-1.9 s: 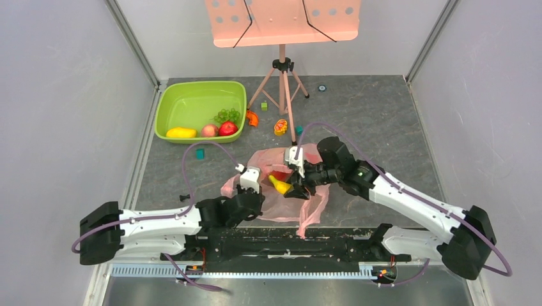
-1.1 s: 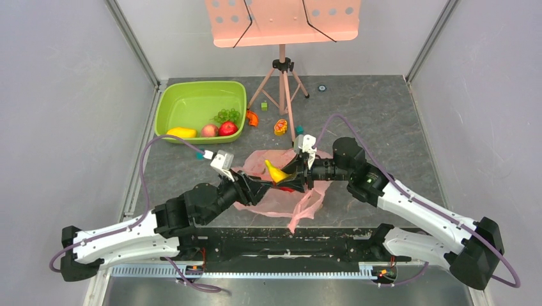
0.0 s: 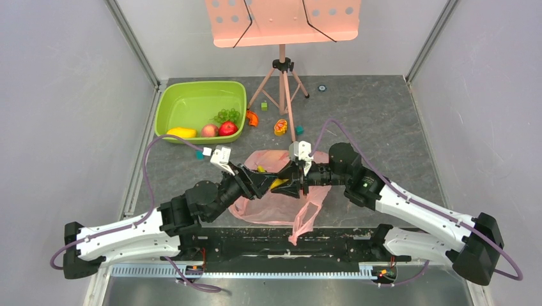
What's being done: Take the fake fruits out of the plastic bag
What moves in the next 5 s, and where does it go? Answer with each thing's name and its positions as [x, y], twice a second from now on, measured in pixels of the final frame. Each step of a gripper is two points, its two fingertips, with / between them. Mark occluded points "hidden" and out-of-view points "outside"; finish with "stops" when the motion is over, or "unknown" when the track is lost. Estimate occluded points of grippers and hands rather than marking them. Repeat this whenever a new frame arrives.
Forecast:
yellow banana: [274, 179] [274, 178] [249, 156] hidden [191, 116] [186, 115] [195, 112] [200, 112] [195, 116] [190, 120] [189, 120]
robot's left gripper: [267, 171]/[277, 173] [272, 171]/[275, 171] [246, 149]/[250, 149] [210, 108]/[215, 106] [182, 100]/[186, 97] [183, 104]/[186, 101] [203, 96]/[207, 95] [209, 106]/[218, 105] [206, 112]/[222, 110] [201, 90]/[221, 84] [224, 104]/[244, 100]
robot's right gripper: [271, 189]/[272, 179] [270, 189]/[272, 177] [280, 176]/[289, 151] [283, 178]/[294, 156] [283, 185]/[294, 164] [283, 189]/[293, 169] [284, 193]/[294, 172] [284, 193]/[294, 172] [286, 196]/[296, 175] [277, 208]/[283, 187] [280, 205]/[292, 190]

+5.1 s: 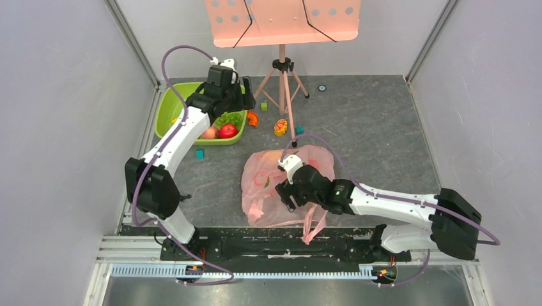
red apple: hidden [287, 180] [291, 173] [291, 170] [292, 169] hidden hidden [304, 178] [301, 168] [294, 157] [291, 153]
pink plastic bag: [286, 187] [290, 180] [293, 173] [294, 173] [295, 172] [297, 171] [297, 174] [297, 176] stops
robot's left gripper: [234, 105]/[254, 102] [257, 118]/[275, 118] [271, 133]/[288, 133] [275, 142]/[292, 144] [276, 143]/[292, 145] [276, 143]/[292, 144] [275, 143]/[291, 144] [272, 128]/[291, 129] [269, 125]/[290, 126] [277, 138]/[291, 134] [280, 145]/[293, 141]
robot's right gripper: [283, 199]/[298, 185] [287, 178]/[306, 168] [288, 171]/[307, 161] [288, 172]/[307, 159] [289, 172]/[307, 159] [291, 168]/[307, 157] [298, 178]/[313, 166] [302, 188]/[315, 174] [299, 179]/[311, 163] [289, 168]/[301, 152] [286, 164]/[299, 147]

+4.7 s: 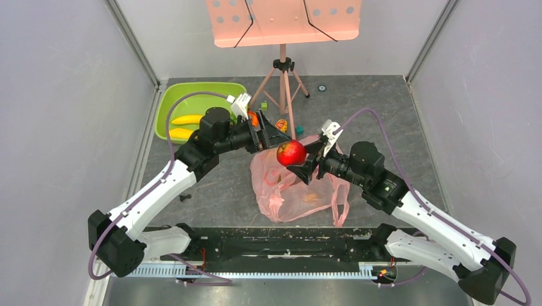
red apple: [291, 154] [291, 152] [291, 151] [292, 151] [282, 139] [228, 108] [216, 100] [215, 101] [231, 101] stops
robot's left gripper: [277, 143]/[291, 138] [282, 147]/[295, 144] [285, 151]/[298, 148] [287, 151]/[298, 148] [276, 140]/[288, 134] [219, 111]/[233, 100] [207, 103]/[221, 92] [207, 104]/[221, 94] [223, 104]/[236, 95] stops
robot's right gripper: [288, 165]/[300, 148] [286, 163]/[299, 147] [287, 163]/[299, 146] [287, 162]/[300, 146] [293, 162]/[311, 141] [297, 164]/[316, 142] [298, 167]/[316, 146] [298, 170]/[316, 149] [299, 172]/[317, 152] stops

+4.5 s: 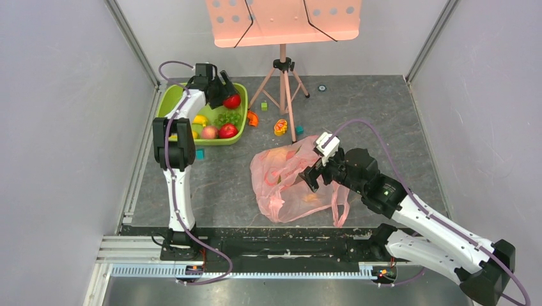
robot's left gripper: [224, 103]/[238, 94] [224, 104]/[239, 94] [218, 95]/[234, 84] [221, 99]/[238, 89] [256, 137]/[273, 133] [256, 154]/[271, 151] [259, 160]/[273, 157] [266, 164]/[276, 163] [272, 164]/[273, 164] stops
robot's right gripper: [299, 173]/[317, 152] [303, 173]/[321, 153] [307, 174]/[325, 153] [302, 186]/[315, 168] [298, 197]/[305, 187] [292, 191]/[299, 184] [285, 183]/[296, 175] [275, 182]/[292, 168] [269, 179]/[287, 165] [271, 178]/[285, 167] [278, 176]/[290, 166]

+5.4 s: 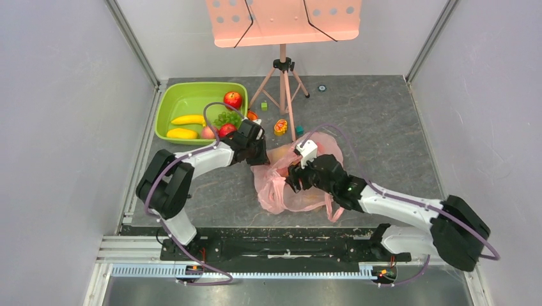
orange-red peach: [289, 172] [299, 175] [300, 177] [295, 172] [292, 169] [291, 167] [292, 166] [276, 149] [243, 118] [218, 102] [214, 104]
robot's left gripper: [269, 163]/[269, 163] [262, 153]/[272, 152] [266, 146]/[277, 144] [277, 157]/[288, 154] [284, 160]/[292, 158] [290, 167]/[298, 167] [293, 169]/[300, 167] [286, 156]/[294, 153] [232, 117]/[243, 109] [215, 105]/[225, 95] [210, 112]/[219, 102]
robot's right gripper: [286, 178]/[298, 168] [295, 182]/[307, 169] [294, 187]/[303, 170] [287, 179]/[295, 161] [285, 178]/[292, 159] [284, 176]/[291, 157] [283, 175]/[291, 156] [287, 176]/[300, 148] [293, 175]/[309, 149] [293, 178]/[309, 153] [294, 176]/[310, 153]

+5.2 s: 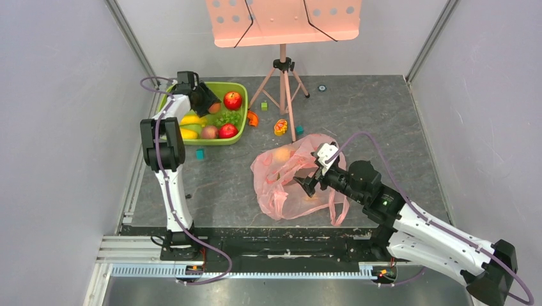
orange-red peach: [213, 106] [213, 106] [214, 111] [215, 110] hidden hidden [205, 116] stops
pink plastic bag: [298, 178] [298, 178] [298, 178] [298, 178] [298, 178] [298, 178] [298, 175] [299, 169] [296, 165] [294, 162] [292, 161]
robot's left gripper: [211, 111]/[220, 102] [210, 111]/[221, 99] [208, 111]/[222, 98] [198, 97]/[213, 82] [241, 115]/[258, 106] [261, 128]/[277, 123] [264, 137]/[281, 133] [267, 134]/[284, 131] [271, 138]/[285, 135] [274, 140]/[288, 138] [275, 140]/[288, 139]
robot's right gripper: [294, 176]/[310, 154] [293, 178]/[309, 155] [298, 175]/[315, 153] [305, 180]/[323, 159] [302, 190]/[315, 175] [298, 190]/[310, 179] [291, 174]/[307, 162] [287, 172]/[303, 155] [285, 168]/[300, 150] [282, 165]/[294, 145] [279, 166]/[290, 147]

